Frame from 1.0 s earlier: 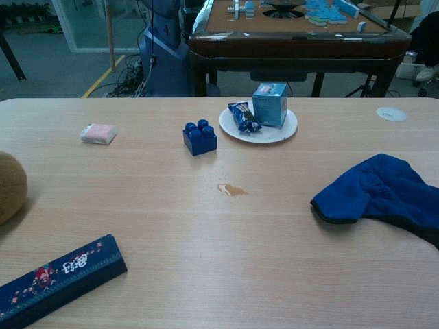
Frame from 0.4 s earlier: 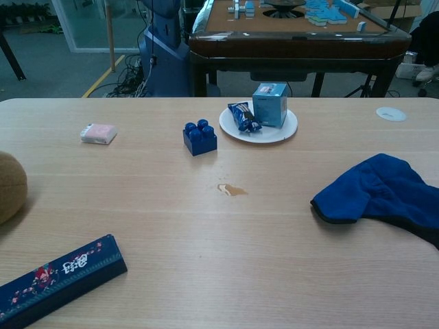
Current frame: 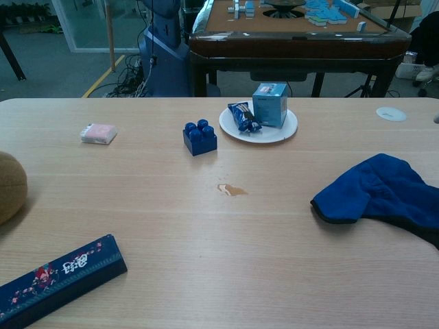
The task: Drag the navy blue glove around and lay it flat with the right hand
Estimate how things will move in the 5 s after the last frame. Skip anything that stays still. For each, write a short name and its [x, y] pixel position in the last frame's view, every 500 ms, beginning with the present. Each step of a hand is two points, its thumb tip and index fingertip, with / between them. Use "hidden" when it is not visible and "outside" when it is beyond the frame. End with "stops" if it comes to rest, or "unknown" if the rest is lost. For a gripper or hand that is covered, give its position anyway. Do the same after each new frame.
navy blue glove: [387, 194] [387, 194] [387, 194] [387, 195] [385, 195] [351, 178] [287, 178] [245, 196] [248, 187] [238, 185] [211, 200]
right robot hand: [438, 185]/[434, 121] [432, 202]/[392, 147] [410, 208]/[374, 158] [404, 209]/[364, 164] [397, 194]/[379, 173] [360, 169]/[350, 152] [297, 168]/[287, 151] [259, 189]/[248, 172] [263, 181]/[252, 164] [253, 183]/[242, 165] [225, 201]/[212, 181]

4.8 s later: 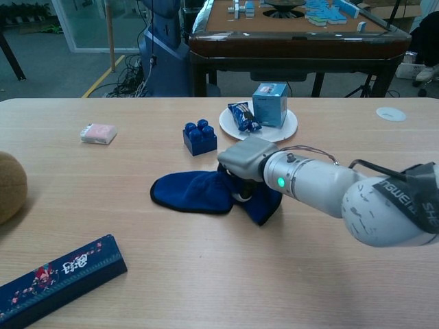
navy blue glove: [219, 193] [198, 209] [232, 180] [244, 170] [228, 172] [203, 183] [207, 182] [226, 176] [287, 158] [336, 157] [334, 179]
right robot hand: [233, 195]/[221, 175] [213, 210]/[199, 189] [247, 180]/[235, 161] [259, 166]/[248, 148] [243, 172]/[231, 154] [218, 185]/[205, 167] [222, 184]/[210, 166] [240, 175]/[229, 157] [293, 150]/[283, 132] [348, 149]/[336, 131] [386, 152]/[357, 107]

